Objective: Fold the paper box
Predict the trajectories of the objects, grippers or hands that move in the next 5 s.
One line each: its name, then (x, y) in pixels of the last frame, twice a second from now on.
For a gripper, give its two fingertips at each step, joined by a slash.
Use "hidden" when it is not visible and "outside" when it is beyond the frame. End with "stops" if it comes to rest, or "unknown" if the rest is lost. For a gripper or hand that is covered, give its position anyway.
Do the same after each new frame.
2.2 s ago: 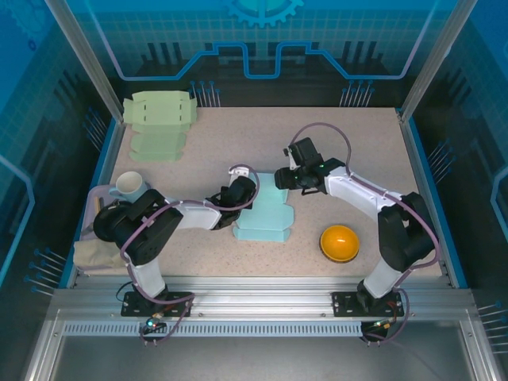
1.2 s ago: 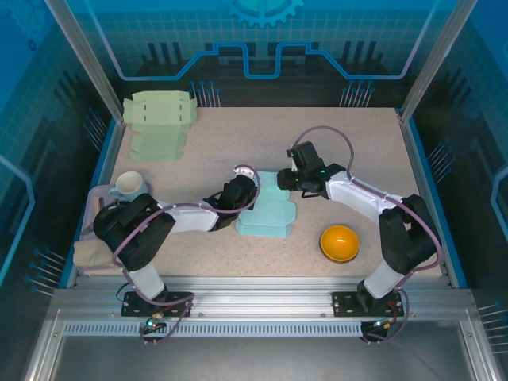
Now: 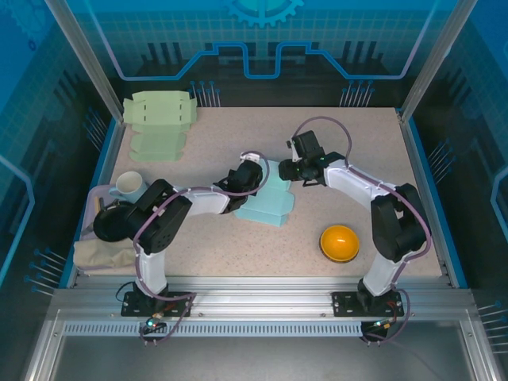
light blue paper box: (266, 193) (267, 192) (266, 189) (265, 187) (264, 184) (263, 182) (265, 181) (266, 180) (268, 179) (276, 175) (278, 175)
robot's left gripper: (246, 174)/(247, 174) (244, 175)/(246, 175) (241, 179)/(252, 182) (228, 179)/(241, 182) (241, 169)/(249, 171) (246, 161)/(247, 161) (238, 165)/(248, 168) (213, 192)/(227, 192) (219, 210)/(232, 206) (227, 211)/(241, 205) (249, 200)/(261, 192)
robot's right gripper: (284, 172)/(294, 171) (283, 169)/(294, 168) (281, 167)/(292, 166) (279, 163)/(290, 163) (279, 163)/(290, 162) (281, 162)/(292, 162) (281, 162)/(293, 161) (284, 162)/(299, 158) (280, 154)/(292, 148) (292, 153)/(305, 149) (293, 152)/(306, 149)

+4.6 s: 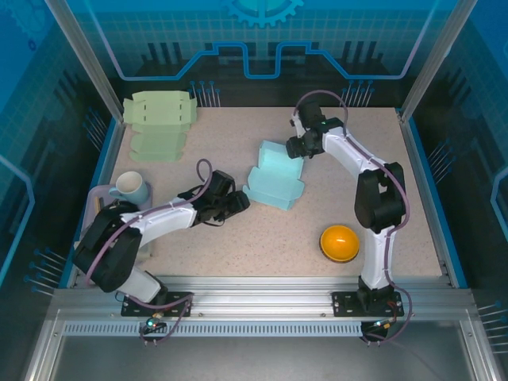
light blue paper box: (277, 175) (278, 175) (279, 171) (281, 168) (283, 165) (282, 159) (263, 152) (245, 190) (247, 197) stops
robot's left gripper: (231, 210)/(245, 203) (251, 202)/(262, 193) (251, 197)/(262, 188) (245, 203)/(258, 192) (249, 188)/(262, 177) (258, 169)/(258, 169) (245, 138)/(246, 138) (247, 168)/(247, 168) (256, 161)/(259, 175) (182, 168)/(206, 155) (201, 188)/(214, 163)
robot's right gripper: (293, 152)/(305, 149) (293, 152)/(306, 149) (295, 151)/(307, 149) (297, 147)/(309, 146) (298, 146)/(310, 144) (300, 145)/(313, 144) (313, 124)/(329, 121) (311, 157)/(325, 151) (312, 165)/(326, 160) (293, 179)/(308, 176) (283, 175)/(298, 179)

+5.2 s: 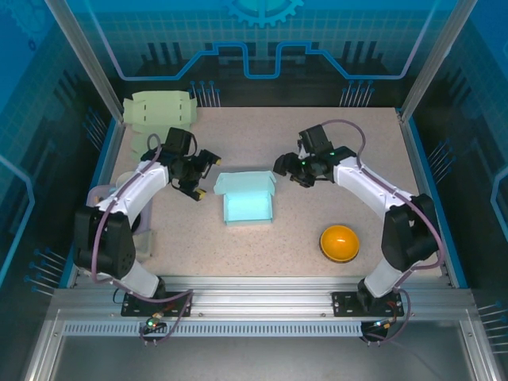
light blue paper box: (247, 197) (243, 199) (243, 204) (240, 209) (241, 204) (238, 206) (233, 204) (233, 203) (230, 201) (233, 200) (235, 202)
robot's left gripper: (205, 191)/(218, 166) (218, 193)/(231, 169) (223, 186)/(229, 176) (219, 180)/(220, 180) (219, 176)/(219, 176) (219, 176)/(219, 176) (213, 176)/(222, 162) (198, 163)/(213, 149) (225, 169)/(230, 165) (226, 173)/(229, 170) (202, 164)/(218, 153)
robot's right gripper: (277, 171)/(291, 179) (265, 175)/(277, 186) (260, 181)/(272, 191) (279, 192)/(294, 192) (264, 214)/(272, 199) (256, 211)/(260, 197) (255, 205)/(256, 199) (252, 208)/(257, 193) (247, 212)/(251, 198) (249, 200)/(249, 198) (249, 194)/(249, 193)

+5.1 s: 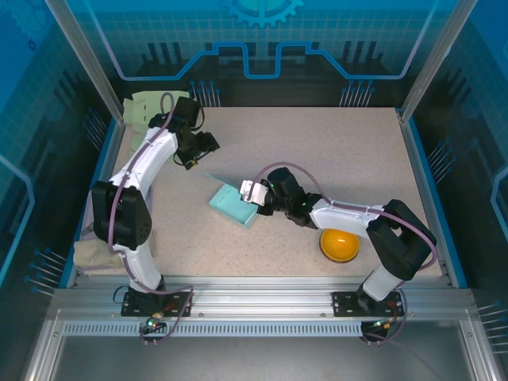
light blue paper box: (235, 202) (235, 202) (236, 202) (238, 203) (240, 204) (240, 207) (241, 209) (243, 210) (242, 207) stops
robot's left gripper: (197, 163)/(214, 151) (210, 175)/(227, 164) (216, 179)/(230, 165) (224, 177)/(235, 162) (224, 190)/(237, 178) (218, 198)/(233, 186) (215, 199)/(231, 187) (208, 209)/(224, 197) (209, 204)/(227, 193) (219, 192)/(238, 186) (219, 202)/(237, 195)
robot's right gripper: (249, 195)/(249, 193) (249, 194)/(249, 193) (251, 195)/(251, 193) (252, 195)/(253, 193) (251, 210)/(253, 199) (260, 216)/(267, 197) (249, 187)/(267, 177) (252, 209)/(271, 202) (251, 206)/(264, 192) (254, 200)/(259, 188) (257, 189)/(269, 178)

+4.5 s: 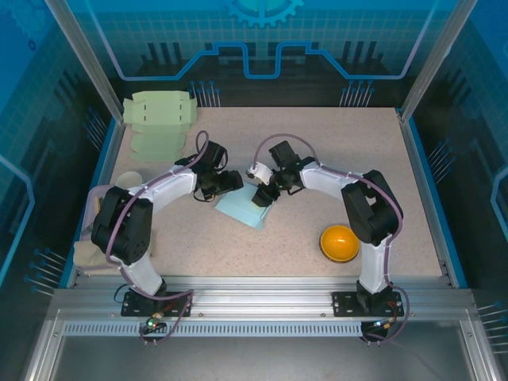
robot's left gripper: (219, 192)/(238, 186) (219, 202)/(237, 195) (220, 205)/(237, 195) (219, 209)/(236, 197) (219, 212)/(236, 198) (217, 216)/(237, 199) (216, 216)/(237, 198) (219, 221)/(237, 205) stops
robot's right gripper: (254, 200)/(259, 188) (257, 189)/(268, 178) (265, 198)/(282, 198) (262, 200)/(277, 201) (261, 200)/(276, 201) (261, 200)/(276, 200) (260, 199)/(275, 200) (260, 199)/(275, 200) (262, 199)/(277, 200) (263, 208)/(278, 208) (259, 216)/(272, 217)

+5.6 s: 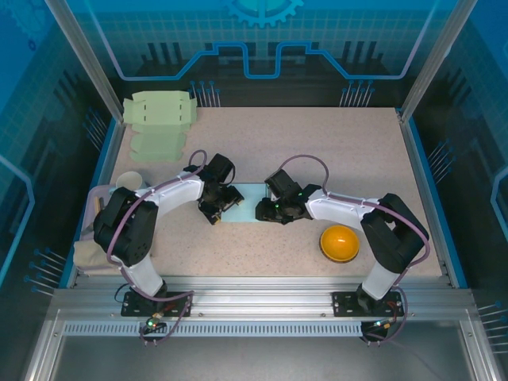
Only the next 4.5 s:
light blue paper box: (245, 202) (245, 202) (247, 198) (248, 194) (248, 193) (247, 193) (245, 194) (244, 195) stops
robot's left gripper: (220, 219)/(237, 205) (221, 218)/(238, 204) (224, 216)/(241, 202) (226, 213)/(242, 198) (225, 211)/(241, 197) (227, 209)/(242, 195) (230, 206)/(245, 192) (234, 214)/(254, 200) (216, 208)/(242, 198) (212, 183)/(235, 176)
robot's right gripper: (259, 215)/(267, 216) (261, 216)/(268, 216) (264, 212)/(271, 211) (265, 207)/(274, 206) (265, 205)/(275, 205) (256, 207)/(260, 207) (260, 193)/(263, 193) (263, 187)/(266, 188) (269, 187)/(271, 188) (263, 184)/(264, 185)

